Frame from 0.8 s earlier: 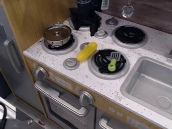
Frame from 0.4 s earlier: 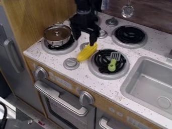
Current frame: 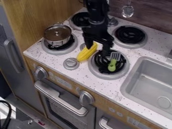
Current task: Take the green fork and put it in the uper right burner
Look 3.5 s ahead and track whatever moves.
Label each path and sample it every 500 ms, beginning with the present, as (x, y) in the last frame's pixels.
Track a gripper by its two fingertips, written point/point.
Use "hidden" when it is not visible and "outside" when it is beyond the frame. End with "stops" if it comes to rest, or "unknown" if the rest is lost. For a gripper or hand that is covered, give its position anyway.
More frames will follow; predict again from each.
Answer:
green-handled toy spatula: (114, 61) (114, 61) (112, 62) (115, 57) (131, 37) (138, 36) (134, 31) (129, 31)
black robot gripper: (89, 49)/(105, 55) (101, 56)/(118, 61) (104, 61)/(116, 66) (109, 59)/(118, 64) (128, 40)/(133, 44) (134, 38)/(140, 42) (131, 34)/(136, 37) (126, 34)/(132, 38)

